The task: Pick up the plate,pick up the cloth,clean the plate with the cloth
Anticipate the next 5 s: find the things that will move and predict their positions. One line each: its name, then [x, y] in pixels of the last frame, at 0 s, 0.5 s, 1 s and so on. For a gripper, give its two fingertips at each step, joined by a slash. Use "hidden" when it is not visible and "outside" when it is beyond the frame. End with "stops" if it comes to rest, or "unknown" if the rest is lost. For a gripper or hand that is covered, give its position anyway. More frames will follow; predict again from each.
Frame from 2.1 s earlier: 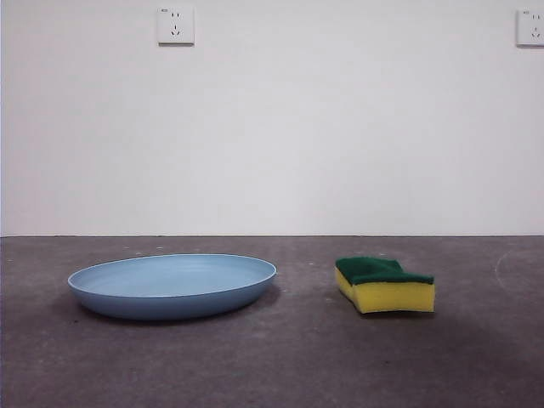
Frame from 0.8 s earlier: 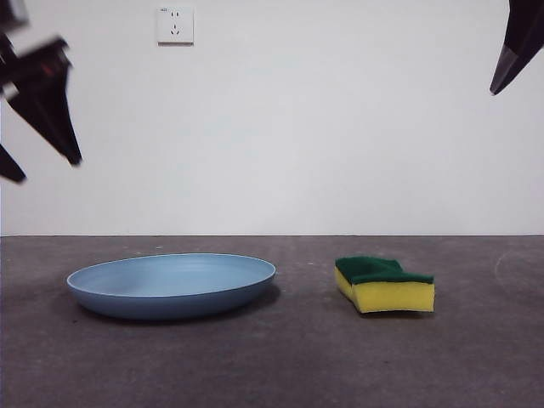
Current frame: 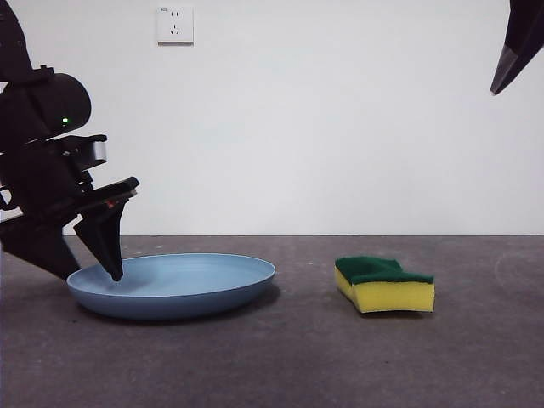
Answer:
blue plate: [172, 286] [172, 246] [150, 136] [136, 126] [170, 167] [233, 197] [270, 182] [291, 168] [304, 161] [311, 156] [223, 225]
yellow and green sponge: [383, 286] [383, 286] [383, 287] [381, 290] [350, 208] [270, 164] [297, 182] [306, 153] [299, 143] [362, 144] [313, 65]
left gripper: [118, 279]/[78, 282] [102, 235]/[92, 235] [78, 118]/[67, 118] [65, 105]/[54, 105] [100, 142]/[90, 141] [158, 166]/[149, 165] [187, 155]/[179, 155] [204, 145]/[196, 146] [215, 140]/[206, 141] [217, 139]/[209, 141] [152, 187]/[143, 184]
right gripper: [493, 93]/[542, 136] [443, 105]/[507, 139] [371, 209]/[412, 216] [367, 282]/[391, 282] [348, 197]/[357, 199] [272, 151]/[282, 154] [298, 174]/[309, 175] [305, 146]/[315, 148] [298, 135]/[308, 137] [362, 140]/[370, 140] [315, 52]/[324, 57]

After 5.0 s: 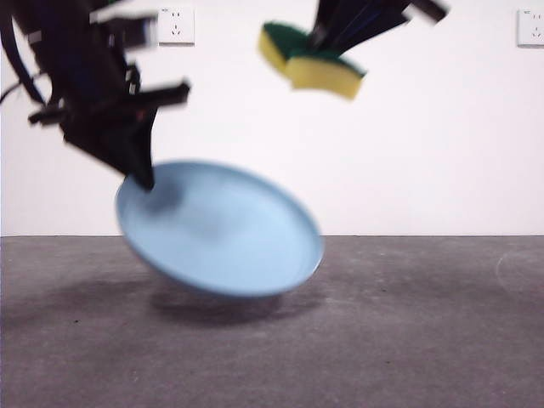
blue plate: [219, 228] [206, 287] stops
yellow and green sponge: [310, 61] [400, 46] [394, 194] [396, 285] [391, 284] stops
left gripper: [149, 189]/[140, 186] [143, 260]/[127, 259] [149, 133]/[104, 139] [118, 16]/[72, 35] [109, 27]/[70, 41] [94, 35]/[82, 38] outside outside outside outside outside
right gripper: [313, 48]/[322, 54] outside [391, 185]/[407, 185] [377, 276]/[422, 273] [374, 227]/[431, 224] [397, 89]/[410, 92] outside [524, 57]/[529, 64] stops

